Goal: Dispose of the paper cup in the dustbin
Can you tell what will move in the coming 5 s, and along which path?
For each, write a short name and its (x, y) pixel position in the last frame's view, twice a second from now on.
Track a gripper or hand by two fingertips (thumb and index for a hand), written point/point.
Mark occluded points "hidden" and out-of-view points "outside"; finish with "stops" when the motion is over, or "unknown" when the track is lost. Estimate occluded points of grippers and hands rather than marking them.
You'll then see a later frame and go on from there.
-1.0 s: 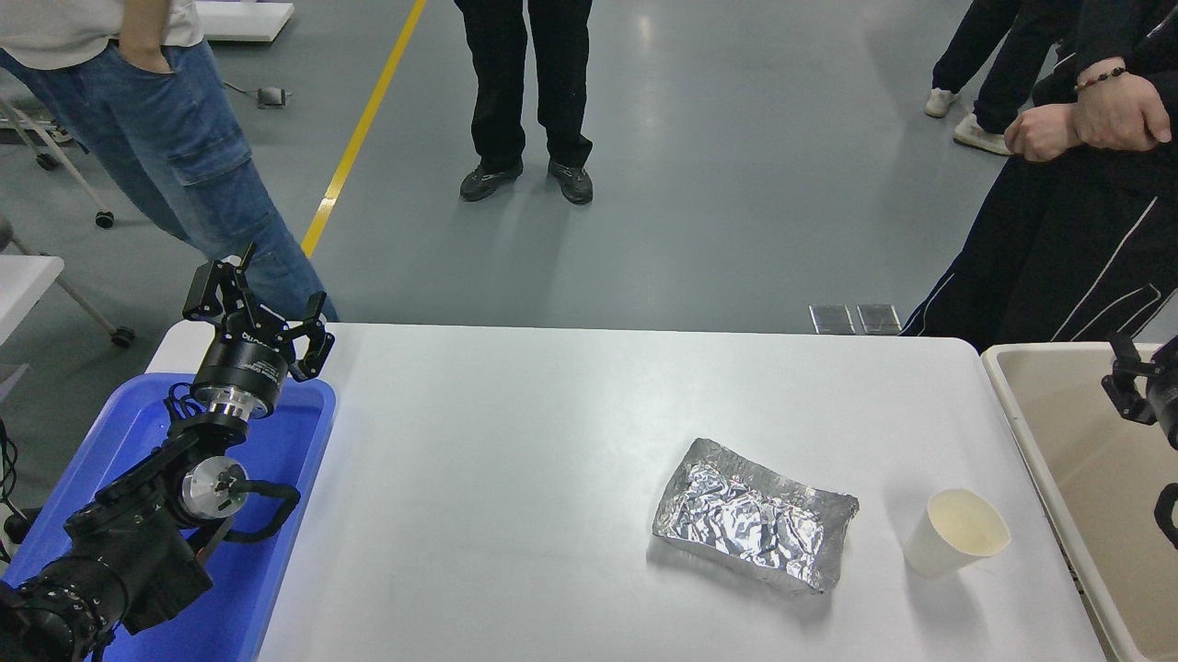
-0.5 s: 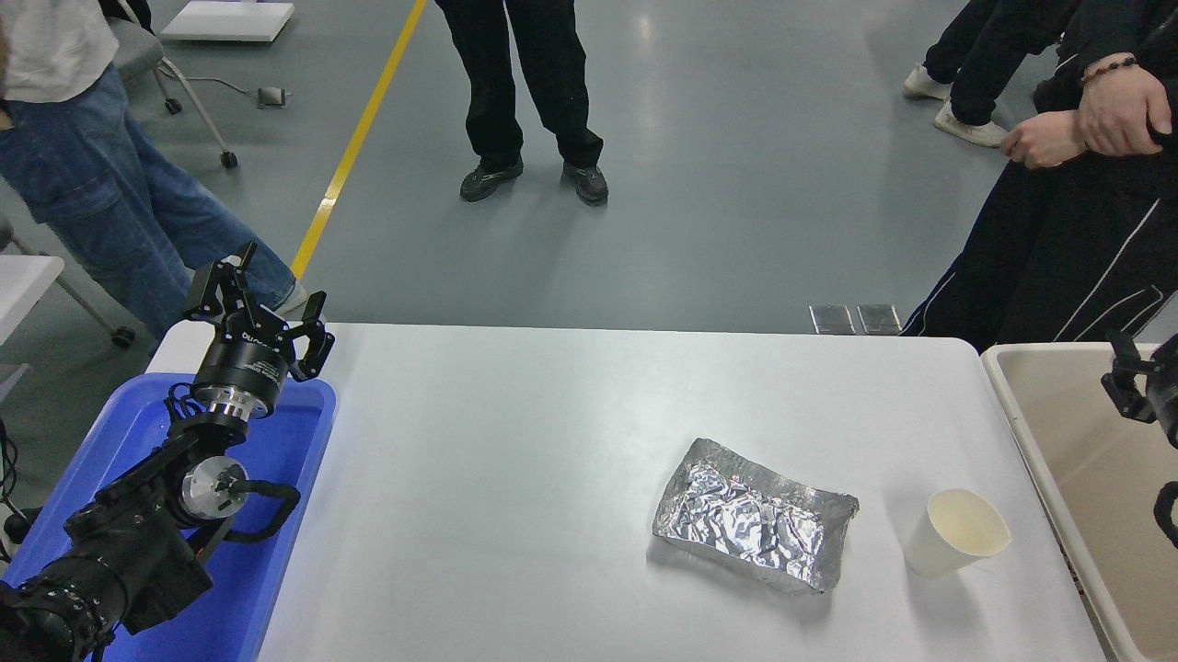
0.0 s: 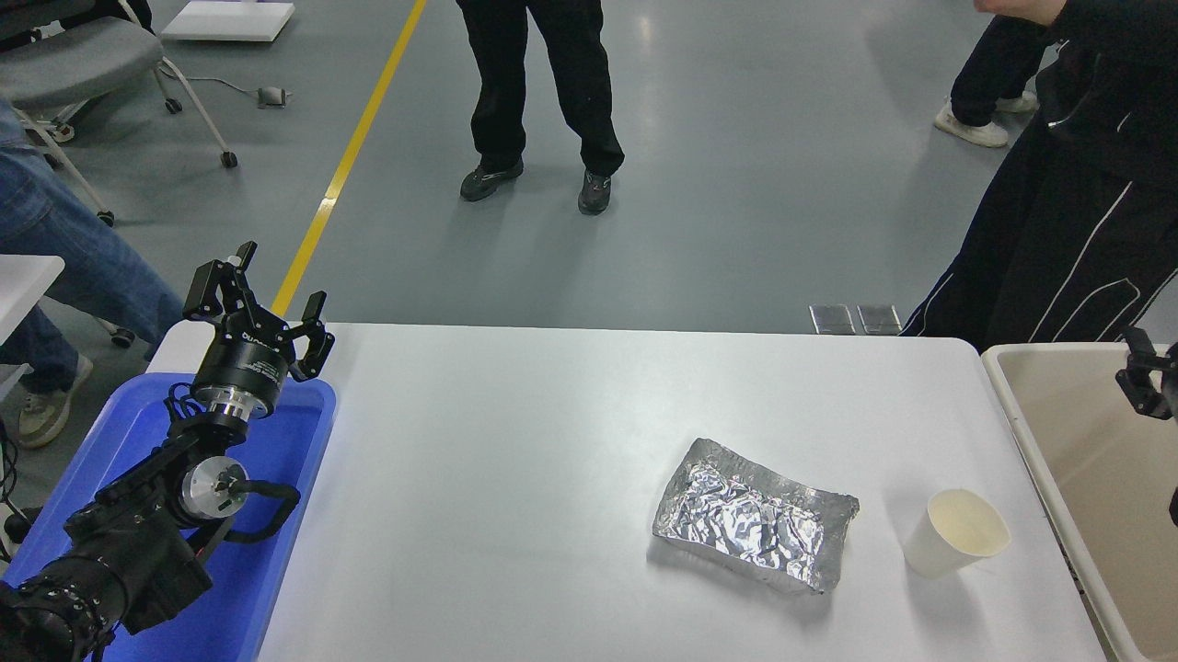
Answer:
white paper cup: (957, 531) (957, 531) (957, 531) (957, 531) (957, 531) (957, 531) (957, 531) (957, 531) (957, 531) (961, 521) (961, 488)
right gripper: (1132, 331)/(1176, 279) (1122, 328)/(1174, 272) (1092, 326)/(1149, 259) (1095, 329)/(1104, 258) (1056, 352)/(1022, 311) (977, 422)/(973, 414) (979, 482)/(975, 476) (959, 509)/(956, 504) (957, 522)/(952, 517) (979, 524)/(975, 519) (977, 492)/(972, 486)
human hand on the left: (981, 0)/(976, 5) (934, 0)/(928, 5) (909, 0)/(902, 2) outside (1027, 47)/(1044, 50) (1010, 118)/(1011, 138) (1025, 114)/(1025, 134) (1013, 84)/(1005, 102) (998, 77)/(988, 94) (998, 85)/(988, 101) (1003, 97)/(994, 116)
human hand on the right: outside outside outside (1027, 64)/(994, 105) (1062, 88)/(1030, 92) (1176, 124)/(1156, 140) (1174, 133)/(1159, 146) (1155, 116)/(1137, 130) (1141, 114)/(1125, 125) stops

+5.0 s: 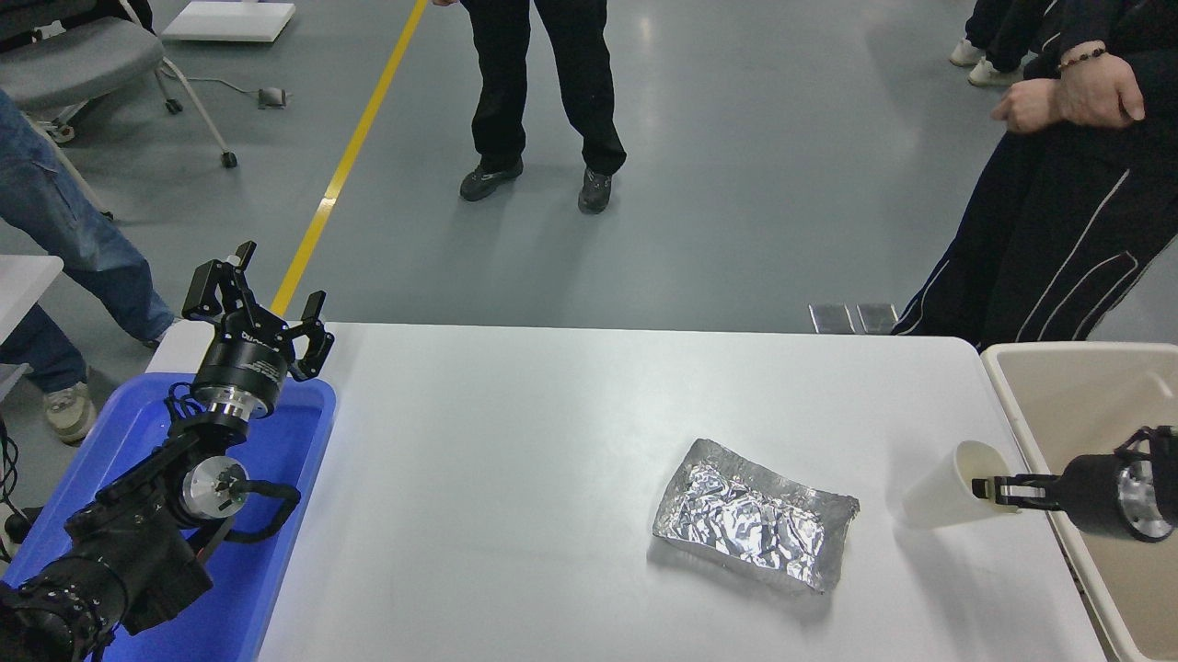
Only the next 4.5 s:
white paper cup: (961, 487) (1021, 360) (1112, 263) (1171, 254) hidden hidden (1168, 461) (1123, 534) hidden hidden
right gripper: (977, 491)/(972, 485) (1061, 372)/(1055, 364) (1141, 289)/(1136, 279) outside outside outside outside outside outside outside

